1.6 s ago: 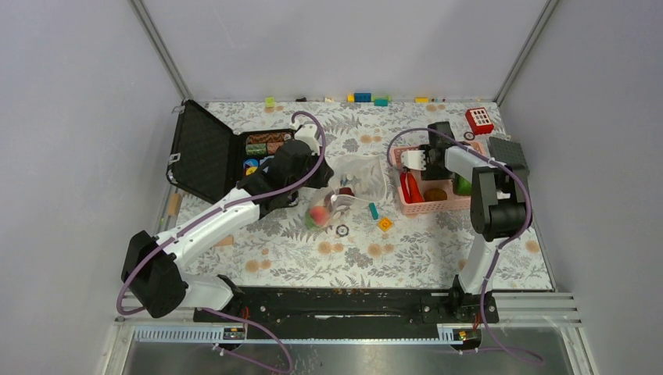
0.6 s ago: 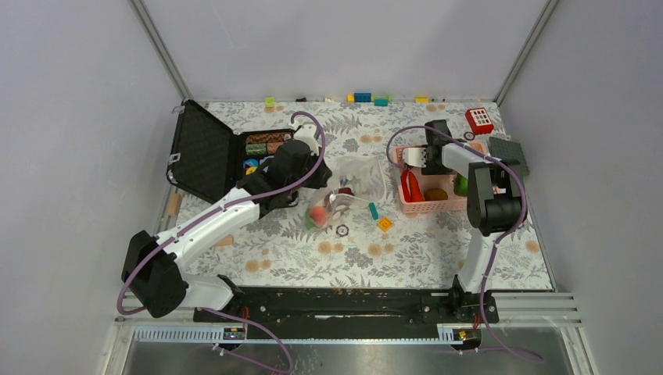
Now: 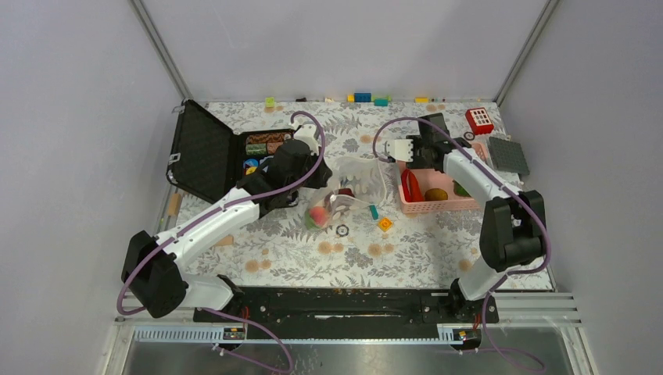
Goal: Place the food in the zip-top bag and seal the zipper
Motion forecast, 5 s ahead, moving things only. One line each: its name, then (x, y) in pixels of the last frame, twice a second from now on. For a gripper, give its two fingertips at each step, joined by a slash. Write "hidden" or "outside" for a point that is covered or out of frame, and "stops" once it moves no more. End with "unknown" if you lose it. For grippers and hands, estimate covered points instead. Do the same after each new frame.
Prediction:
yellow toy mango: hidden hidden (356, 173) (352, 183) (345, 199) (343, 205) stops
dark purple toy food: (345, 194) (342, 194) (338, 194) (334, 197) (332, 199) (336, 195) stops
right gripper: (411, 167)/(430, 169) (393, 165)/(401, 174) (375, 162)/(372, 179) (360, 175)/(362, 193) (357, 187)/(376, 206) (390, 170)/(407, 187) (420, 171)/(448, 182) (420, 177)/(452, 189) (420, 182)/(448, 192) (421, 184)/(445, 192) (422, 178)/(444, 186)

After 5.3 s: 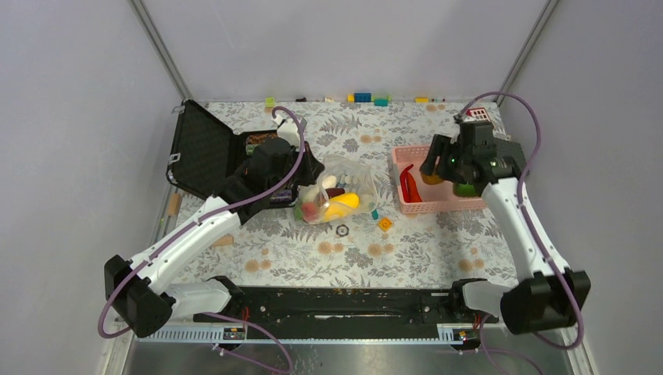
brown toy kiwi: (432, 176) (380, 184) (340, 191) (319, 196) (309, 199) stops
orange toy carrot: (413, 189) hidden hidden (413, 189) (413, 189) (413, 189) (413, 189) (412, 190) (412, 191) (420, 191) (430, 192)
right gripper: (422, 171)/(442, 178) (370, 179)/(388, 188) (345, 182)/(360, 192) (364, 174)/(374, 188) (397, 173)/(419, 182) (403, 169)/(430, 181) (401, 170)/(426, 184) (396, 171)/(420, 184) (399, 178)/(418, 186) (404, 180)/(417, 186) (407, 179)/(415, 183)

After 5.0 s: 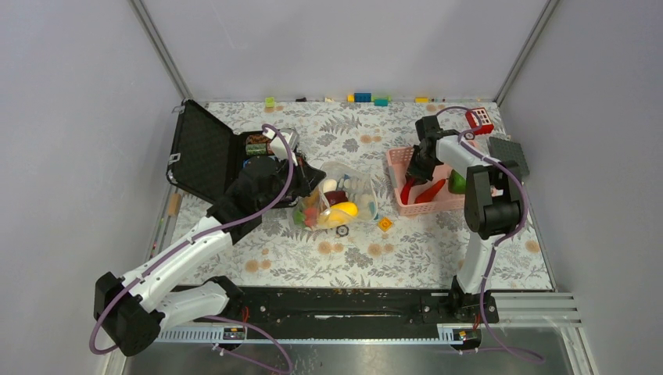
red chili pepper: (407, 187) (408, 187) (409, 189) (410, 188) (419, 171) (373, 167) (346, 179) (337, 214) (315, 210) stops
right gripper: (407, 179)/(415, 183) (405, 179)/(418, 185) (405, 186)/(416, 189) (406, 184)/(416, 187) (416, 165)/(425, 169) (371, 177)/(379, 187) (349, 190)/(355, 199) (345, 186)/(354, 215) (345, 191)/(365, 210) (411, 173)/(435, 186) (417, 177)/(445, 193)

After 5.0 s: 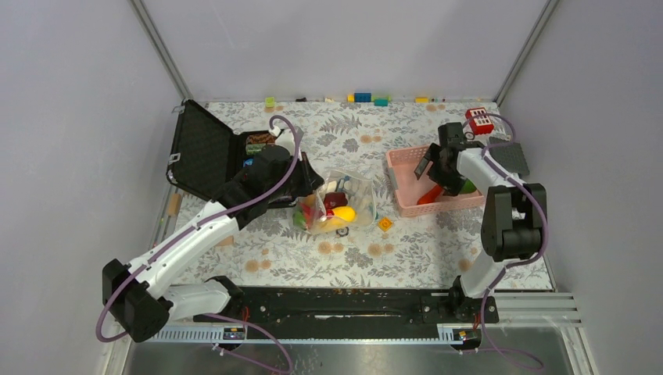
red chili pepper: (317, 213) (317, 213) (317, 213) (317, 213) (317, 213) (323, 210) (331, 204) (328, 205) (331, 205) stops
orange toy carrot: (431, 193) (427, 191) (422, 190) (425, 192) (429, 189) (416, 160) (353, 173) (350, 202) (354, 204) stops
left gripper: (324, 180)/(321, 184) (325, 179)/(322, 183) (324, 179)/(321, 183) (324, 179)/(321, 183) (324, 179)/(321, 183) (330, 176)/(327, 181) (332, 177)/(329, 181) (332, 177)/(329, 181) (334, 176)/(331, 180) stops
right gripper: (417, 177)/(445, 194) (410, 175)/(438, 192) (408, 179)/(433, 193) (419, 184)/(431, 193) (425, 178)/(436, 183) (411, 160)/(418, 176) (350, 180)/(361, 190) (346, 199)/(359, 216) (361, 199)/(379, 213) (418, 176)/(441, 185) (439, 166)/(469, 177)

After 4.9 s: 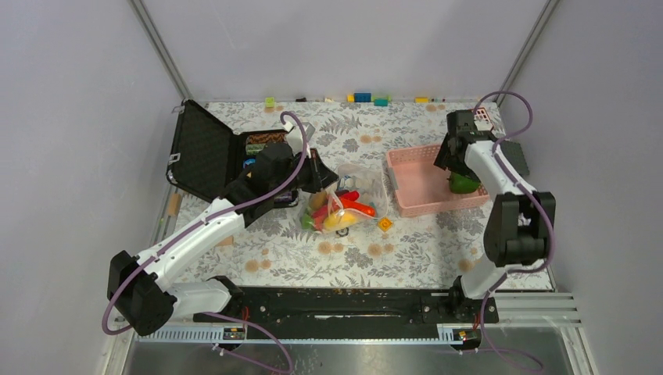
green bell pepper: (464, 180) (463, 180) (462, 179) (460, 177) (439, 169) (390, 169) (368, 183) (354, 195) stops
left gripper: (339, 176)/(336, 180) (338, 174)/(335, 178) (337, 174)/(334, 178) (337, 174)/(334, 178) (337, 174)/(334, 178) (338, 174)/(335, 179) (340, 178)/(337, 182) (343, 181)/(340, 185) (342, 183)/(339, 187) (341, 184)/(338, 188) (343, 189)/(340, 193)
right gripper: (438, 166)/(468, 176) (442, 170)/(476, 181) (445, 173)/(476, 179) (446, 172)/(473, 178) (429, 164)/(450, 173) (385, 169)/(402, 181) (364, 181)/(379, 191) (348, 193)/(363, 201) (355, 193)/(367, 205) (370, 208)/(382, 225) (369, 199)/(378, 211)

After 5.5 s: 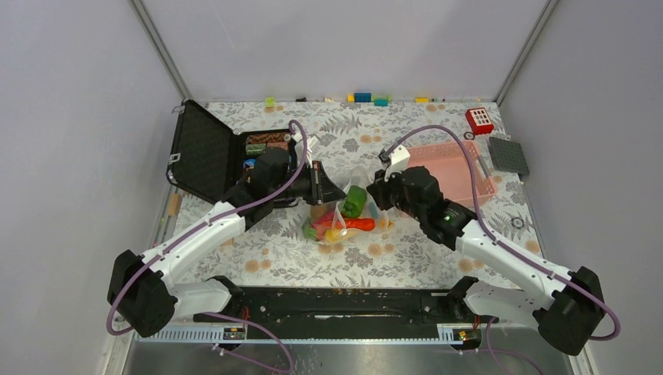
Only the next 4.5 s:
clear zip-top bag: (343, 211) (367, 222) (362, 235) (365, 221) (367, 228) (364, 229) (356, 224) (350, 219) (343, 222) (340, 222)
yellow toy mango: (336, 233) (371, 235) (368, 247) (375, 222) (374, 229) (374, 232) (368, 225) (358, 216) (351, 216) (348, 216)
brown toy kiwi: (318, 212) hidden hidden (349, 240) (351, 247) (348, 250) (348, 249) (345, 245) (340, 247) (340, 249)
red chili pepper: (329, 219) (357, 220) (353, 230) (357, 224) (357, 233) (355, 235) (351, 230) (344, 227) (337, 230) (335, 230)
orange toy carrot: (356, 224) (374, 233) (366, 253) (387, 233) (390, 238) (389, 245) (385, 234) (377, 223) (371, 223) (368, 220)
green bell pepper: (354, 202) (345, 200) (344, 214) (336, 218) (335, 234) (332, 232) (327, 233) (321, 234) (315, 239) (313, 242)
pink toy peach with green leaf: (316, 230) (350, 245) (347, 252) hidden hidden hidden hidden hidden hidden hidden
left gripper: (346, 194)/(343, 198) (354, 222)/(351, 228) (337, 199)/(311, 221) (349, 203)/(327, 219) (349, 218)/(324, 232) (343, 211)/(335, 218) (340, 207)/(334, 214) (329, 207)/(322, 214) (319, 215)/(313, 222) (317, 216)/(311, 223)
right gripper: (368, 187)/(373, 194) (355, 189)/(361, 193) (351, 194)/(355, 198) (343, 187)/(348, 192) (345, 203)/(350, 207) (341, 190)/(347, 211) (370, 211)/(394, 225) (379, 222)/(400, 213) (378, 223)/(397, 210) (375, 222)/(388, 212)

